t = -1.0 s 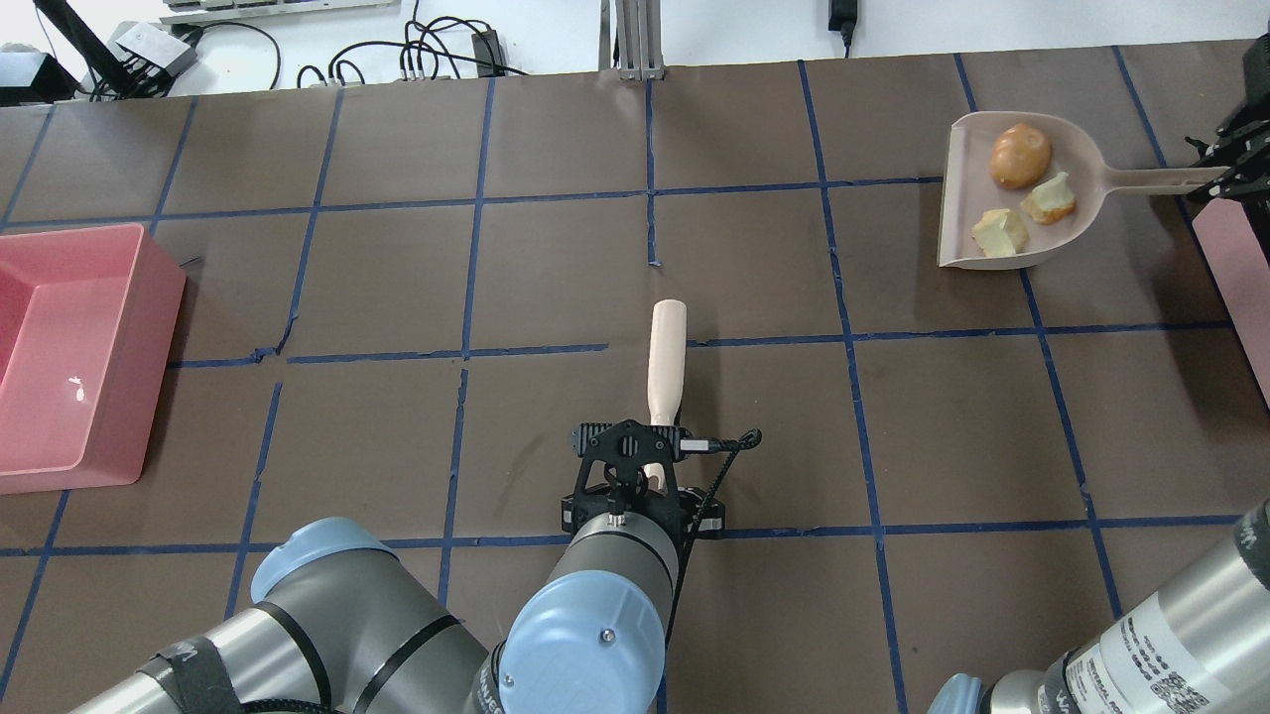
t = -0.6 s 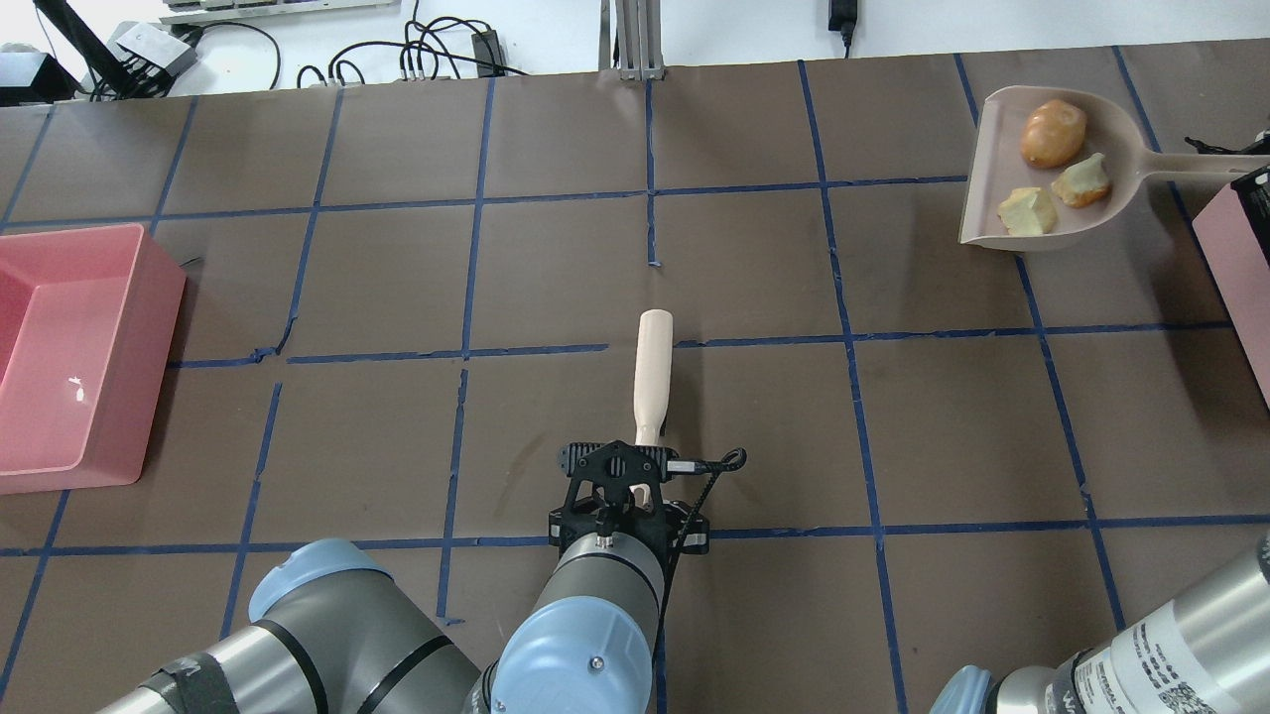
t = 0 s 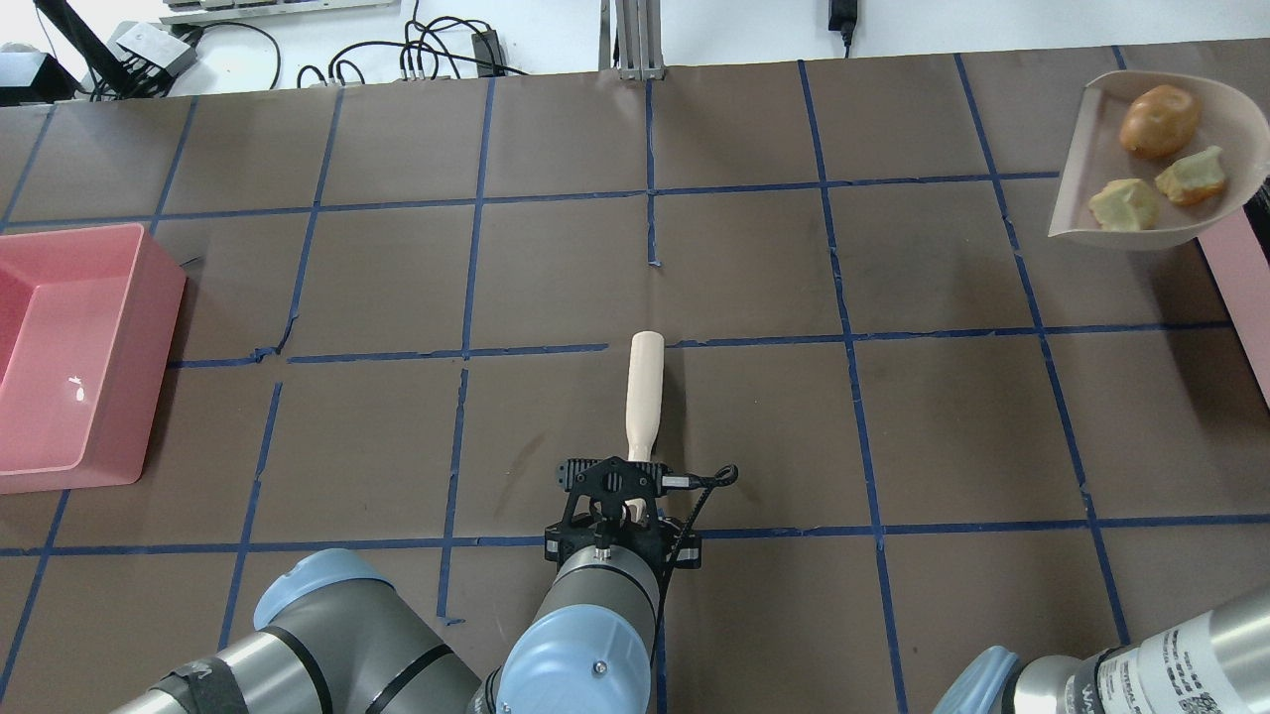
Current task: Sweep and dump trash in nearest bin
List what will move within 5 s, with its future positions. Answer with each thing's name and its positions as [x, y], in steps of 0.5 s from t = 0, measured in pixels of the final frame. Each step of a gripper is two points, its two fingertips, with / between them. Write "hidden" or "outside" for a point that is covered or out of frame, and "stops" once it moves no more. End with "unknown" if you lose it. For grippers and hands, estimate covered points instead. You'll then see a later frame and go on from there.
cream hand brush: [641, 446] [641, 452] [643, 454] [647, 457] [650, 460] [652, 463] [654, 466] [658, 467] stops
white plastic dustpan: [1175, 161] [1245, 219] hidden hidden hidden hidden hidden hidden hidden hidden [1221, 154]
pale yellow bread chunk: [1123, 204] [1248, 239] hidden hidden hidden hidden hidden hidden hidden hidden hidden
robot's left gripper: [621, 512]/[648, 513] [620, 519]/[646, 520] [622, 523]/[648, 524] [629, 532]/[654, 534] [629, 539]/[655, 541] [633, 549]/[658, 551] [630, 552]/[657, 554] [624, 553]/[661, 556] [620, 551]/[665, 554] [597, 530]/[683, 539] [561, 421]/[655, 433]

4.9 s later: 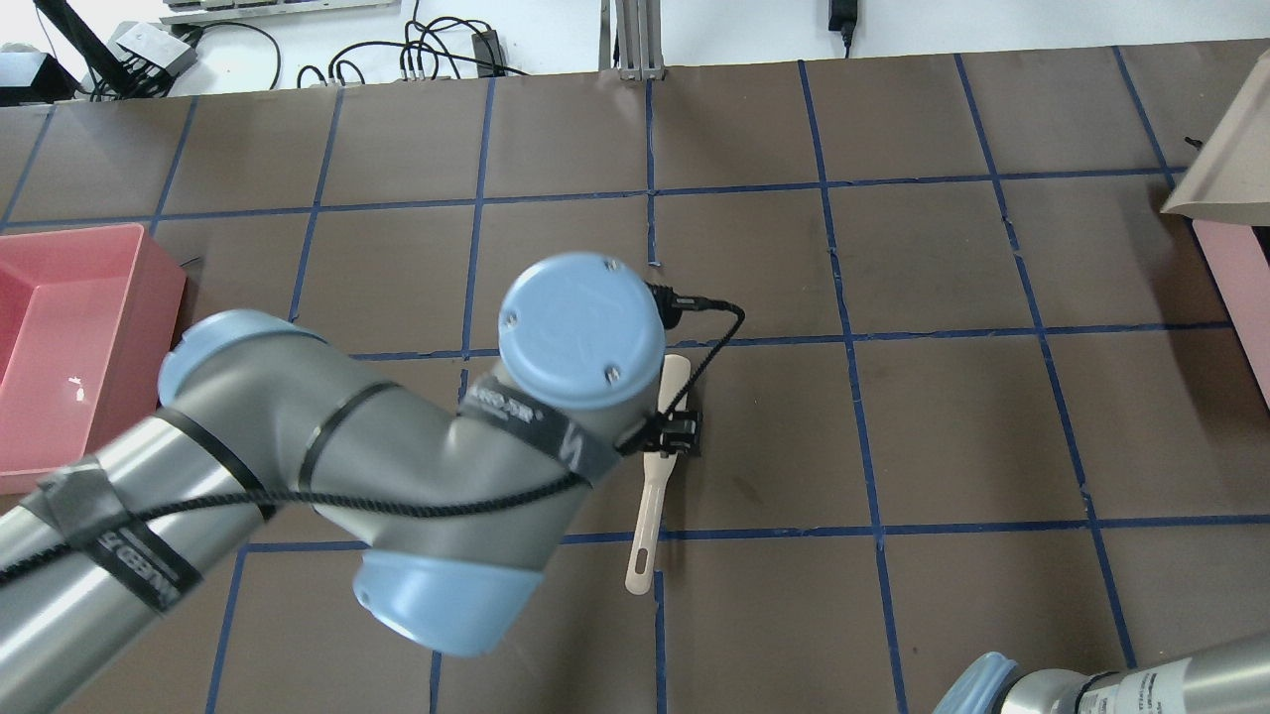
white plastic dustpan: [1236, 159] [1121, 121] [985, 95] [820, 114] [699, 151] [635, 179] [619, 202] [623, 207] [633, 208] stops
robot's left gripper: [570, 437]/[663, 449] [449, 314]/[553, 317] [333, 223]/[443, 215] [328, 213]/[437, 208] [327, 223]/[435, 217] stops
robot's right gripper: outside outside [1112, 121]/[1137, 104] [879, 158]/[907, 148] [729, 204]/[757, 197] [674, 246]/[701, 240] [650, 269]/[676, 263] [653, 273]/[682, 265] [648, 253]/[716, 235] [738, 195]/[814, 176] [844, 203]/[940, 185]

